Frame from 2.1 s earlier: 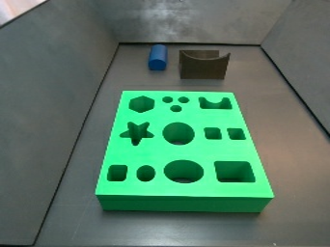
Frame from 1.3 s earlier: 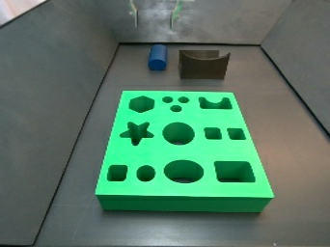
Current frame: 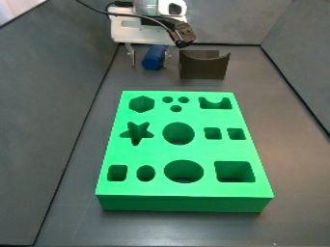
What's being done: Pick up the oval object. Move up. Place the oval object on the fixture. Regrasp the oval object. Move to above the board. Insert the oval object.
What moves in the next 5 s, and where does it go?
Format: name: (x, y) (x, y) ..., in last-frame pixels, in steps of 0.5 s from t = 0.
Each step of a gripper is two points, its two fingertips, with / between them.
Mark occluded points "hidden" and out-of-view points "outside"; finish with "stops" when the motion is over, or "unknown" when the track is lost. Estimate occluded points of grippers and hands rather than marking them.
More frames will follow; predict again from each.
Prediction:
blue oval peg: (154, 57) (151, 56) (151, 57) (151, 56) (150, 48) (149, 30) (148, 11) (153, 1) (162, 0) (177, 0) (189, 1)
gripper: (164, 66)/(137, 65) (158, 65)/(143, 64) (156, 66)/(144, 65) (156, 66)/(144, 65) (157, 55)/(144, 54) (157, 40)/(144, 39) (156, 19)/(142, 19) (159, 0)/outside outside outside (202, 1)/(185, 2)

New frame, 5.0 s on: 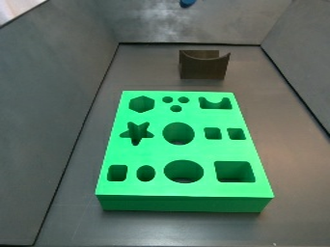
blue oval peg: (189, 1) (205, 7) (206, 11) (206, 19) (205, 37) (206, 48) (207, 48) (212, 52) (214, 53) stops
gripper: (202, 1)/(185, 2) (216, 6)/(200, 8) (219, 7)/(202, 8) (218, 11)/(202, 11) (214, 38)/(200, 38) (214, 49)/(200, 49) (221, 50)/(194, 50) (229, 31)/(195, 31) (233, 7)/(197, 7) (238, 1)/outside (237, 2)/outside

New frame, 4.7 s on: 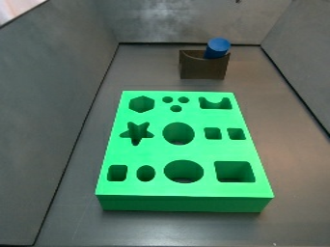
blue oval peg: (215, 54) (214, 54) (214, 54) (213, 54) (213, 54) (213, 54) (213, 54) (213, 54) (208, 53) (204, 45) (204, 32)
gripper: (238, 2)/outside (236, 3)/outside (234, 1)/outside outside outside outside (227, 1)/outside (221, 27)/(189, 27) (218, 46)/(188, 46) (213, 54)/(195, 54) (211, 38)/(197, 37)

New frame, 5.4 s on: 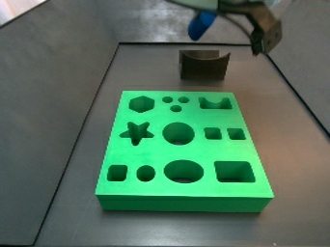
blue oval peg: (204, 22) hidden hidden hidden (167, 1) (164, 1) (166, 10) (175, 33) (177, 62) (177, 94) (176, 125)
gripper: (211, 20)/(196, 19) outside outside outside outside outside outside outside (218, 39)/(176, 34) (206, 94)/(175, 81) (197, 119)/(176, 100)

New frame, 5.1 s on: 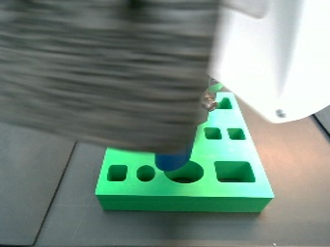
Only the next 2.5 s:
blue oval peg: (176, 132) (183, 126) (188, 123) (185, 129) (180, 138) (183, 151)
gripper: (196, 120)/(177, 100) (192, 121)/(183, 99) (206, 121)/(200, 99) (195, 127)/(193, 105) (190, 136)/(189, 113) (194, 145)/(193, 122)

